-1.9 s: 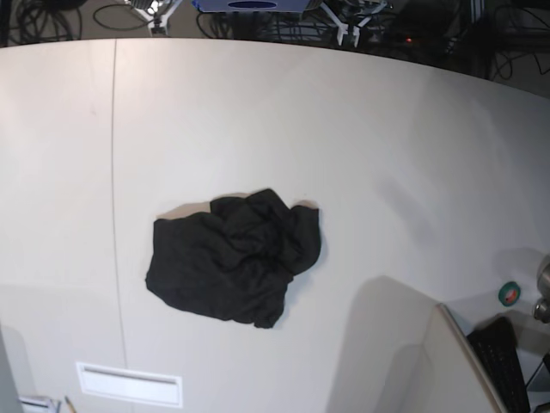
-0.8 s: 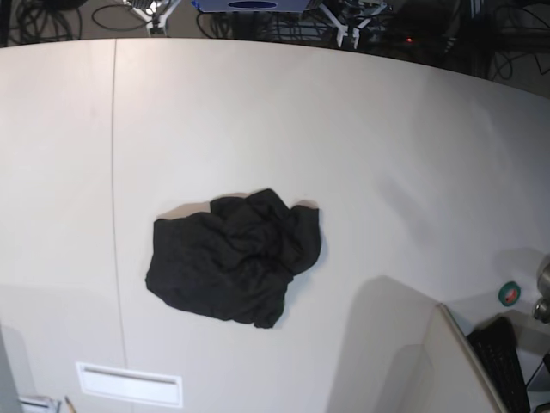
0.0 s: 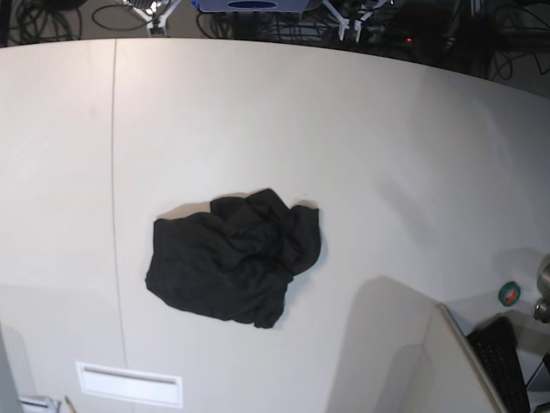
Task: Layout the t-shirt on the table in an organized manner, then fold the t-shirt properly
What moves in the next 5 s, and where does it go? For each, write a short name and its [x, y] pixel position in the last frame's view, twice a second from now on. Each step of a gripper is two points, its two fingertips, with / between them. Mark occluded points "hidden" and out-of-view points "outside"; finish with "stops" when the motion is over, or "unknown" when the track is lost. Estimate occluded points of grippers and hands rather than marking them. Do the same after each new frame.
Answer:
black t-shirt: [234, 257] [234, 257] [234, 257] [234, 257] [234, 257] [234, 257] [234, 257] [234, 257] [232, 256] [230, 254] [202, 242]
robot's left gripper: [338, 11]/[338, 11] [341, 8]/[341, 8] outside [395, 2]/[395, 2] [411, 49]/[411, 49] [417, 144]/[392, 141] [401, 157]/[370, 157] [416, 183]/[368, 184] [417, 181]/[370, 182] [417, 178]/[371, 179] [413, 177]/[368, 178]
robot's right gripper: outside outside outside outside [114, 46]/[114, 46] [170, 182]/[154, 183] [225, 228]/[186, 240] [236, 253]/[199, 263] [237, 253]/[213, 260] [154, 259]/[153, 259] [88, 229]/[86, 229]

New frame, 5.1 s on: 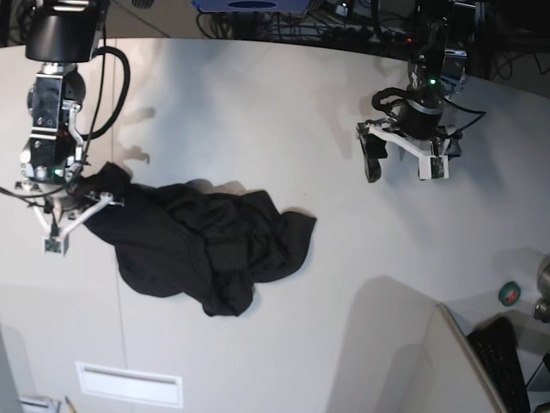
black t-shirt: [196, 239] [192, 240] [192, 240] [192, 237] [188, 222] [176, 193] [174, 192] [174, 191] [171, 189] [169, 188] [167, 188]
robot's left gripper: [415, 178]/[370, 180] [419, 176]/[374, 178] [417, 171]/[372, 172] [417, 172]/[372, 173] [418, 179]/[373, 180] [419, 182]/[374, 184] [430, 182]/[385, 185] [417, 176]/[372, 176] [346, 181]/[299, 168] [309, 196]/[264, 181] [273, 196]/[270, 195]
robot's right gripper: [77, 222]/[76, 222] [184, 248]/[164, 253] [202, 243]/[165, 251] [185, 252]/[183, 253] [152, 175]/[151, 176] [106, 134]/[92, 138] [205, 192]/[171, 212] [184, 201]/[183, 202] [185, 193]/[184, 194] [137, 204]/[135, 204] [138, 187]/[137, 187]

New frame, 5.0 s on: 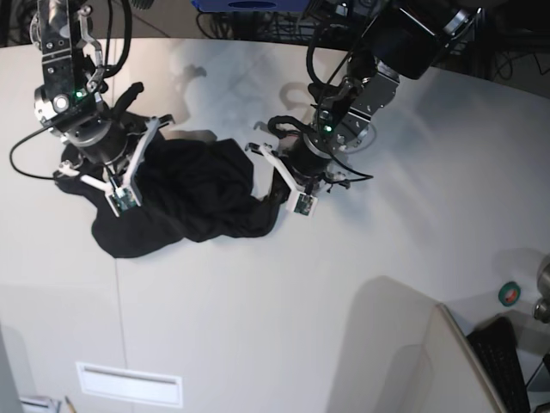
black t-shirt: [167, 188] [174, 187] [183, 185] [191, 183] [197, 180] [211, 177] [219, 177] [215, 170] [214, 169] [212, 169] [209, 169]
robot's left gripper: [273, 196]/[270, 195] [315, 259]/[312, 258] [329, 143]/[326, 142] [336, 184]/[328, 178] [350, 163]/[342, 161] [384, 172]/[375, 172] [395, 183]/[387, 183] [387, 121]/[383, 121] [366, 127]/[364, 127] [366, 142]/[361, 141] [372, 153]/[348, 148]
robot's right gripper: [138, 187]/[137, 187] [129, 294]/[128, 294] [137, 245]/[135, 246] [137, 239]/[136, 240] [161, 221]/[160, 222] [163, 220]/[161, 220] [162, 216]/[161, 216] [162, 212]/[161, 212] [162, 213]/[161, 214] [188, 201]/[187, 201] [204, 188]/[175, 199]

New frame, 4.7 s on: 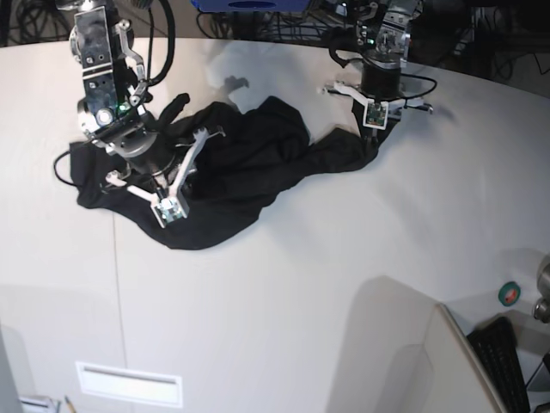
robot's left gripper: [366, 144]/[361, 143] [376, 155]/[344, 148] [350, 182]/[317, 171] [343, 148]/[310, 136] [367, 151]/[333, 142] [375, 153]/[342, 145] [374, 166]/[340, 158] [376, 159]/[343, 152] [366, 153]/[356, 151] [398, 169]/[356, 161] [402, 185]/[352, 176]
robot's right gripper: [193, 196]/[186, 199] [206, 179]/[177, 190] [213, 170]/[184, 181] [211, 167]/[182, 177] [160, 187]/[131, 193] [180, 193]/[151, 200] [142, 187]/[113, 191] [137, 189]/[108, 192] [136, 188]/[107, 191] [112, 181]/[85, 181] [116, 198]/[83, 198]

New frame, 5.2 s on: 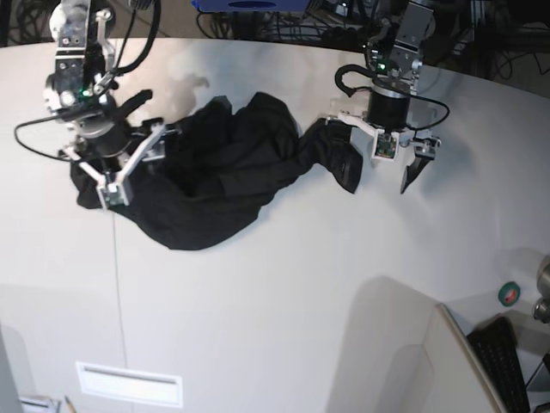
black t-shirt: [207, 168] [207, 168] [207, 168] [207, 168] [209, 168] [215, 213] [257, 233] [290, 238] [295, 233] stops
robot's left gripper: [398, 190]/[348, 181] [406, 188]/[369, 181] [403, 180]/[351, 169] [366, 170]/[313, 157] [348, 161]/[304, 145] [346, 241]/[341, 240] [444, 346]/[438, 347] [377, 190]/[372, 188] [407, 154]/[402, 153] [419, 147]/[415, 146] [419, 156]/[414, 155]
robot's right gripper: [154, 180]/[120, 185] [184, 188]/[150, 195] [168, 180]/[168, 180] [168, 176]/[167, 176] [169, 177]/[168, 177] [141, 247]/[140, 247] [4, 351]/[4, 351] [120, 195]/[120, 195] [215, 251]/[195, 243] [207, 262]/[190, 247] [228, 262]/[214, 249]

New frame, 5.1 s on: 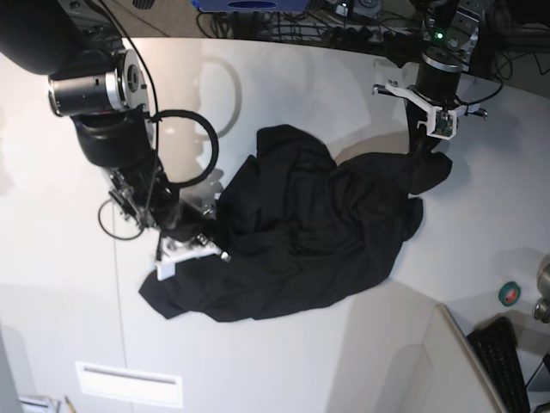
black t-shirt: [297, 232] [290, 231] [280, 231] [272, 231] [271, 231] [267, 232] [233, 256] [161, 237] [133, 160] [140, 158] [144, 157]
robot's left gripper: [418, 156]/[414, 155] [426, 203]/[421, 203] [428, 196]/[423, 195] [427, 195]/[423, 195] [428, 195]/[423, 194] [428, 202]/[423, 201] [448, 334]/[442, 335] [212, 177]/[206, 173] [194, 97]/[190, 92] [244, 124]/[204, 67] [343, 185]/[343, 184]
robot's right gripper: [218, 254]/[215, 251] [195, 300]/[194, 299] [163, 257]/[158, 251] [154, 262]/[140, 240] [152, 256]/[152, 256] [150, 265]/[149, 265] outside/[107, 411] outside outside [57, 213]/[36, 205] [148, 214]/[148, 214]

